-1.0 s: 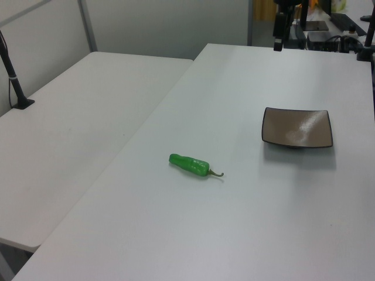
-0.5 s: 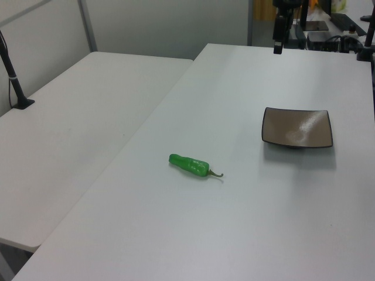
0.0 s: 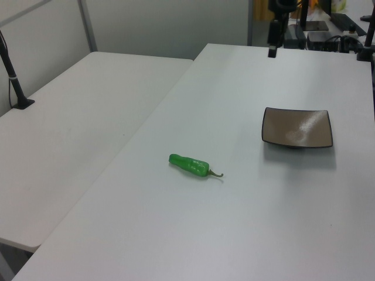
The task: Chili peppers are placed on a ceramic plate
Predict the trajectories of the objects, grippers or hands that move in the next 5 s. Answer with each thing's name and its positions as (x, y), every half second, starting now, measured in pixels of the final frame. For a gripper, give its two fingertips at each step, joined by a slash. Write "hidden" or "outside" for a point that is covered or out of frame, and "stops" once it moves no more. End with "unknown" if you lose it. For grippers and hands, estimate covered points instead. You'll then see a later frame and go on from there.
green chili pepper: (192, 166) (192, 166) (192, 166) (192, 166) (192, 166) (192, 166) (192, 165) (193, 164) (190, 158) (201, 118) (235, 76)
gripper: (279, 47)/(272, 57) (258, 56)/(249, 67) (223, 90)/(210, 102) (205, 128)/(191, 141) (199, 146)/(187, 161) (197, 154)/(185, 169) (196, 160)/(187, 172) (193, 164)/(189, 170) (191, 160)/(186, 166) (199, 122)/(193, 127) (236, 79)/(230, 84)

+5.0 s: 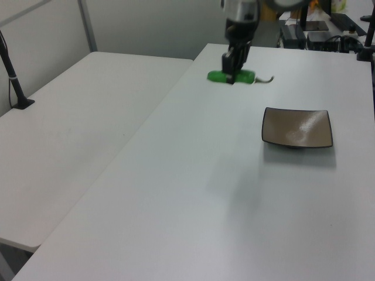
green chili pepper: (234, 77) (264, 58) (289, 77) (293, 100) (291, 114) (294, 119) (296, 123) (295, 128) stops
gripper: (234, 81)/(229, 85) (267, 60)/(263, 64) (291, 81)/(287, 86) (295, 104)/(291, 109) (292, 116)/(287, 121) (296, 121)/(291, 126) (298, 122)/(292, 128) (301, 115)/(288, 128) (286, 85)/(272, 96) (285, 50)/(269, 59) (280, 46)/(276, 57)

